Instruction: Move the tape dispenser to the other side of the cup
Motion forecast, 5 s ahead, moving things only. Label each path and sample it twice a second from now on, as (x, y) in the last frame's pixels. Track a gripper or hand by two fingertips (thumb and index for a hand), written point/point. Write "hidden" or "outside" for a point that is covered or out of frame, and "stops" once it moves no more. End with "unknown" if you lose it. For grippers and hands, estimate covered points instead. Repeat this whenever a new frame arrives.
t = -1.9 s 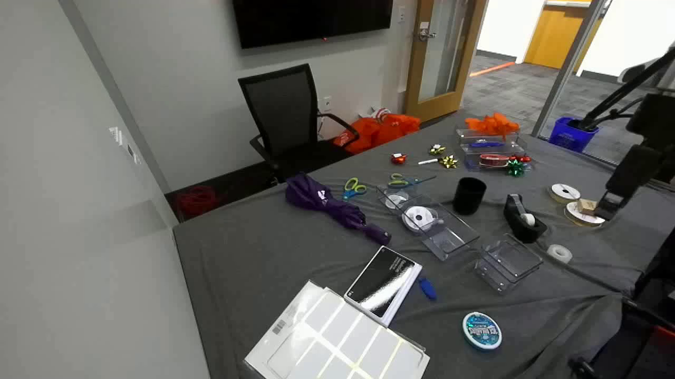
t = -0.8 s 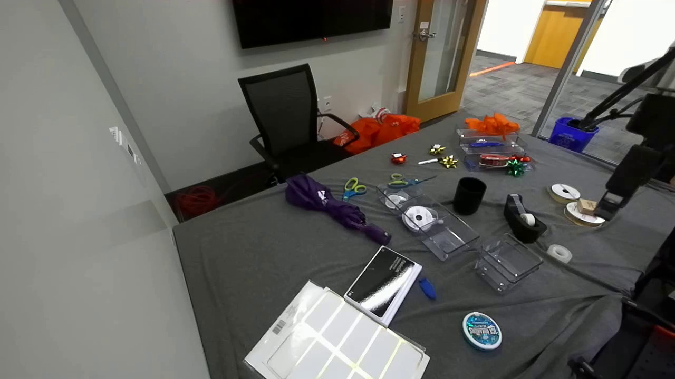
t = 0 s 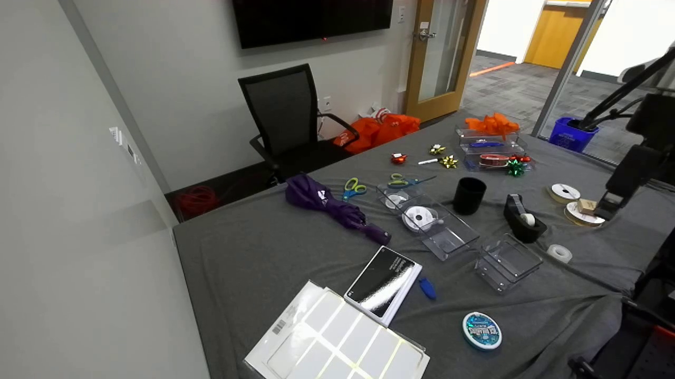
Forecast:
gripper: (613, 201)/(602, 213) (612, 200)/(599, 210) (615, 182)/(585, 178) (617, 181)/(581, 171) (615, 181)/(578, 172) (580, 182)/(542, 174) (551, 193)/(517, 189) (549, 192)/(515, 191) (544, 200)/(511, 199) (538, 219)/(507, 220) (545, 218)/(516, 221)

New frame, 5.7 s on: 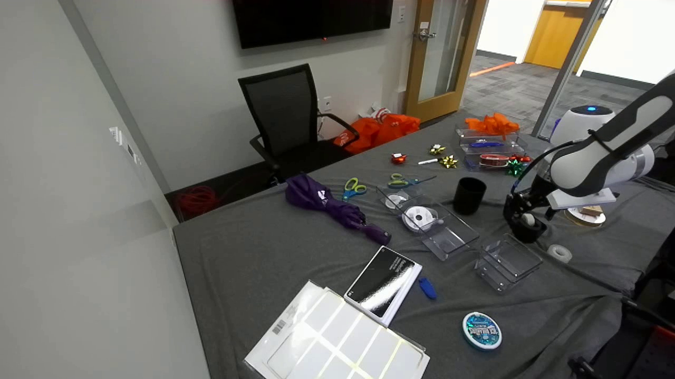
black tape dispenser: (524, 219) (524, 219) (524, 219) (524, 217) (526, 196) (525, 158) (490, 138) (462, 134) (444, 149) (439, 164) (439, 167)
human hand: outside outside outside outside outside (641, 95)/(630, 98) (614, 114)/(601, 114) (598, 135)/(584, 133) (597, 153)/(584, 151) (602, 158)/(590, 155) outside
gripper: (545, 217)/(517, 220) (539, 219)/(513, 222) (529, 221)/(511, 222) (529, 220)/(511, 220) (533, 202)/(513, 200) (532, 166)/(509, 159) (500, 137)/(481, 128) (469, 145)/(455, 137) (449, 160)/(438, 152) (442, 174)/(432, 166) (442, 176)/(431, 169)

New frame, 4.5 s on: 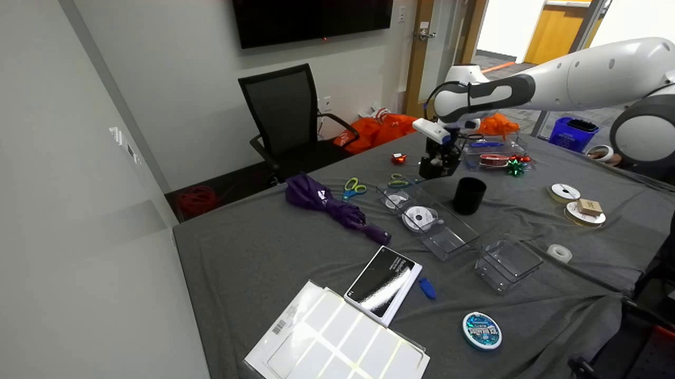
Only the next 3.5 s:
gripper: (443, 174)/(432, 166) (442, 177)/(431, 169) (448, 172)/(434, 164) (450, 164)/(432, 154) (452, 148)/(430, 139) (464, 142)/(438, 137) (477, 141)/(451, 139) (502, 145)/(476, 146)

